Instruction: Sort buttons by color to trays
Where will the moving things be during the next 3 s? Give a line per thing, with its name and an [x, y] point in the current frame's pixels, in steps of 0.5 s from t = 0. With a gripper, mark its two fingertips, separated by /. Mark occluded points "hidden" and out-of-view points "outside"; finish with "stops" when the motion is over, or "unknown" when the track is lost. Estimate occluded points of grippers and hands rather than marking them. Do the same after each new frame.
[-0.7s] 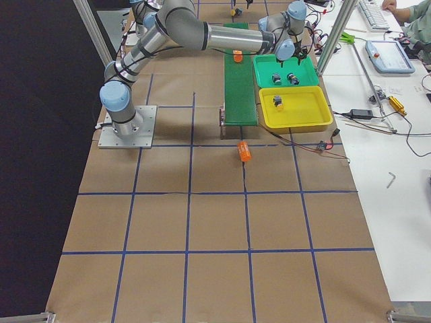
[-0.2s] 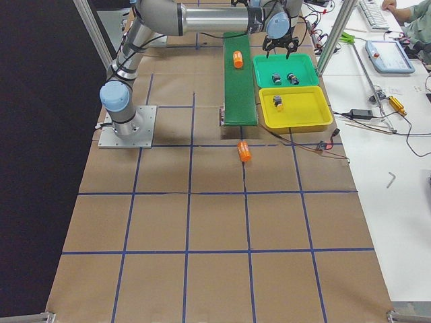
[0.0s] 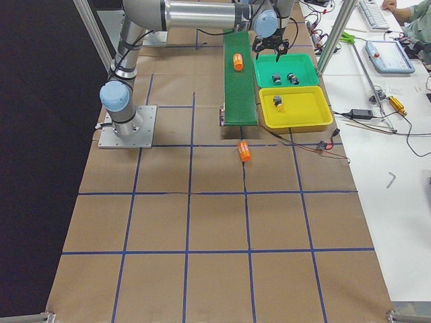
orange cylinder: [238, 62] [238, 68] [238, 74] [239, 80] [239, 87] [239, 94] [240, 100]
robot's right gripper: [258, 59]/[276, 61] [234, 65]/[253, 67] [232, 66]/[250, 68] [232, 66]/[251, 68] [234, 66]/[252, 67] [238, 63]/[257, 63] [237, 62]/[256, 61]

